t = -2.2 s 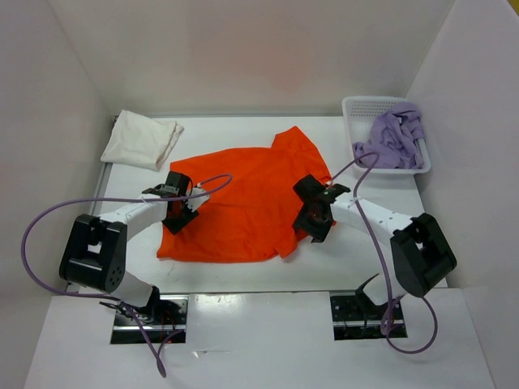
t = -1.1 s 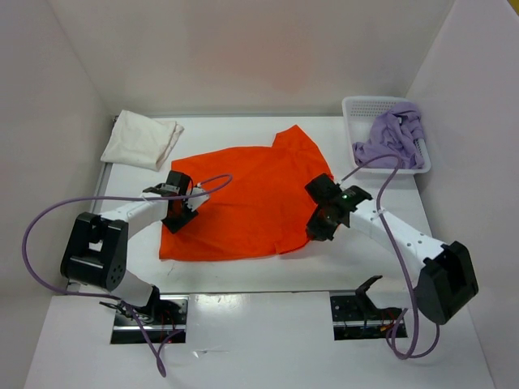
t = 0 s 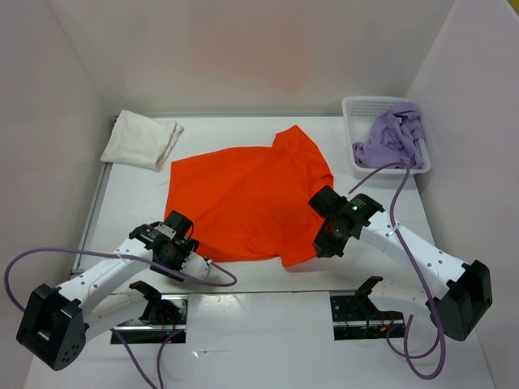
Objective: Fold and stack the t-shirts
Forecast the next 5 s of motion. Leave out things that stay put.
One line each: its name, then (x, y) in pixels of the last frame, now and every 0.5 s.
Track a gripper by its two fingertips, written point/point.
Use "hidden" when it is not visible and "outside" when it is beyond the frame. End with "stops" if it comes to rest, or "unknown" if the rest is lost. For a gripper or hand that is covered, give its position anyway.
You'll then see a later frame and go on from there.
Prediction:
orange t-shirt: (248, 201) (250, 197) (254, 190) (257, 187) (257, 188) (257, 189) (256, 191) (261, 197) (264, 201) (263, 208) (257, 219)
robot's left gripper: (175, 245)/(165, 266) (169, 256)/(169, 256) (171, 214)/(171, 214) (172, 214)/(172, 214) (146, 198)/(157, 212) (154, 214)/(171, 222) (164, 219)/(164, 219) (155, 229)/(165, 234) (165, 219)/(174, 222) (178, 229)/(178, 229) (158, 245)/(163, 250)
robot's right gripper: (318, 255)/(318, 255) (326, 247)/(326, 247) (321, 193)/(321, 193) (320, 175)/(320, 175) (313, 165)/(335, 173) (327, 206)/(346, 220) (335, 222)/(335, 222) (339, 233)/(339, 233) (340, 233)/(340, 233) (341, 233)/(341, 233) (340, 227)/(352, 237)

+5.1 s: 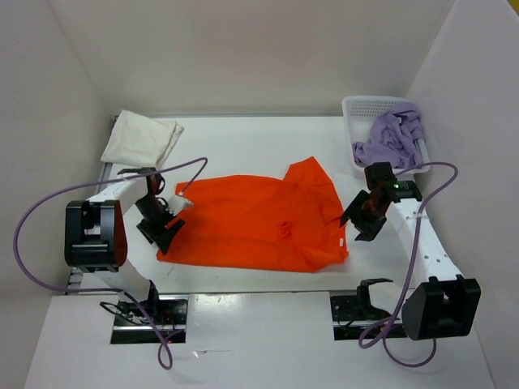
robot's left gripper: (153, 243)/(166, 254) (147, 172)/(167, 180) (174, 175)/(193, 181) (184, 185)/(196, 189) (192, 195)/(192, 195) (194, 212)/(194, 212) (189, 223)/(192, 227) (186, 207)/(196, 216) (184, 204)/(196, 211) (190, 214)/(191, 214) (187, 184)/(187, 184)
robot's right gripper: (341, 227)/(355, 238) (318, 182)/(335, 189) (301, 147)/(321, 152) (306, 156)/(318, 159) (310, 166)/(310, 166) (305, 186)/(305, 186) (309, 207)/(309, 207) (308, 209)/(308, 209) (309, 210)/(309, 210) (310, 209)/(310, 209) (314, 200)/(314, 200)

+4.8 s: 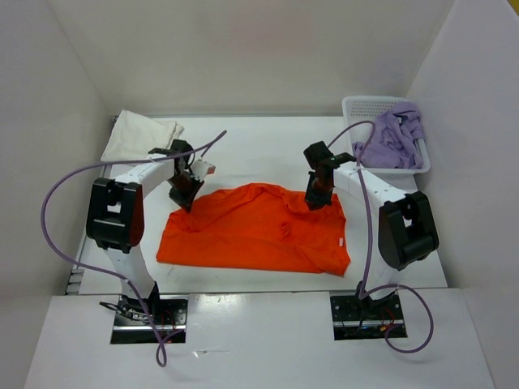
orange t-shirt: (256, 229) (250, 217) (248, 210) (247, 207) (247, 207) (246, 207) (240, 208) (239, 215) stops
robot's left gripper: (189, 211)/(189, 211) (178, 157)/(178, 157) (172, 167)/(174, 168) (179, 140)/(192, 149) (155, 164)/(172, 172) (148, 208)/(164, 215) (155, 228)/(158, 229) (131, 193)/(153, 204) (158, 180)/(173, 183) (167, 178)/(178, 180) (168, 180)/(172, 181)
robot's right gripper: (311, 209)/(311, 209) (322, 158)/(322, 158) (318, 185)/(318, 185) (314, 178)/(314, 178) (310, 160)/(310, 160) (310, 158)/(310, 158) (311, 157)/(311, 157) (306, 152)/(306, 152) stops

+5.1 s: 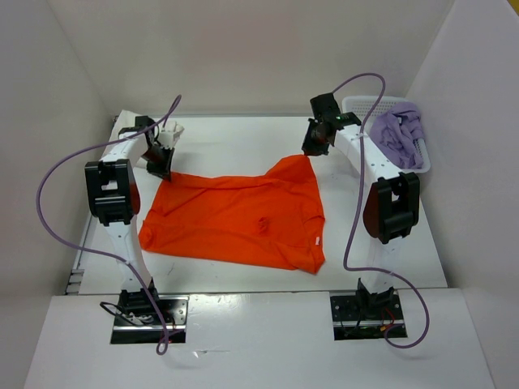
orange t-shirt: (239, 217) (236, 215) (233, 217) (231, 224) (227, 225) stops
robot's left gripper: (170, 180)/(170, 180) (167, 156)/(167, 156) (167, 165)/(167, 165) (160, 193)/(160, 193) (151, 188)/(151, 188) (152, 202)/(152, 202) (150, 200)/(152, 201) (144, 202)/(151, 206) (141, 183)/(156, 190) (153, 201)/(167, 208) (151, 188)/(168, 196)
robot's right gripper: (306, 154)/(306, 154) (307, 160)/(307, 160) (308, 171)/(308, 171) (304, 215)/(304, 215) (302, 218)/(302, 218) (292, 237)/(292, 237) (287, 238)/(295, 240) (267, 217)/(272, 217) (259, 230)/(259, 230) (264, 230)/(271, 230) (294, 256)/(317, 267)

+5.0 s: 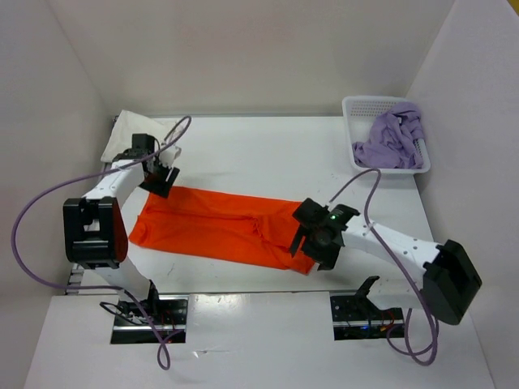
orange t-shirt: (225, 228) (225, 228) (222, 220) (218, 200) (228, 187) (232, 189) (243, 195) (251, 199) stops
robot's left gripper: (151, 188)/(168, 196) (150, 186)/(167, 193) (140, 192)/(158, 200) (134, 192)/(155, 201) (154, 202)/(172, 211) (172, 210)/(178, 214) (203, 232)/(205, 238) (213, 247)/(214, 262) (183, 204)/(193, 225) (199, 238)/(192, 254) (214, 270)/(200, 275)
robot's right gripper: (294, 256)/(318, 267) (295, 265)/(316, 276) (309, 248)/(309, 248) (300, 172)/(300, 172) (297, 145)/(300, 146) (297, 143)/(310, 146) (294, 138)/(294, 138) (283, 124)/(304, 129) (306, 139)/(334, 148) (271, 254)/(298, 261) (257, 274)/(285, 278)

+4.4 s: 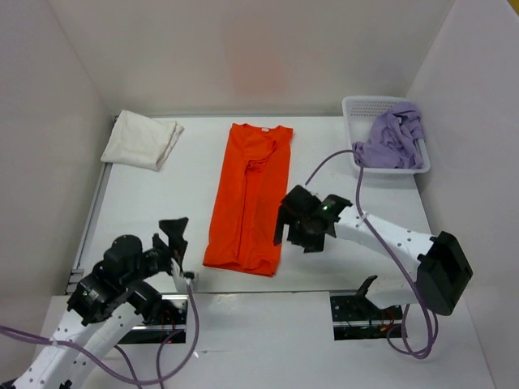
orange t-shirt: (250, 199) (250, 199) (250, 199) (250, 199) (250, 199) (252, 199) (254, 192) (255, 176) (258, 171) (261, 167) (261, 167)
robot's left gripper: (190, 219)/(188, 240) (212, 267)/(196, 275) (216, 263)/(206, 268) (214, 261)/(203, 266) (216, 260)/(206, 264) (220, 258)/(218, 259) (229, 239)/(229, 239) (230, 199)/(230, 199) (237, 176)/(237, 176) (234, 160)/(233, 180) (209, 142)/(216, 168)
robot's right gripper: (277, 243)/(303, 249) (258, 274)/(285, 279) (259, 270)/(282, 275) (265, 267)/(287, 273) (265, 269)/(279, 272) (270, 268)/(273, 268) (275, 258)/(275, 258) (281, 202)/(281, 202) (286, 182)/(286, 182) (282, 174)/(289, 177) (293, 153)/(299, 155)

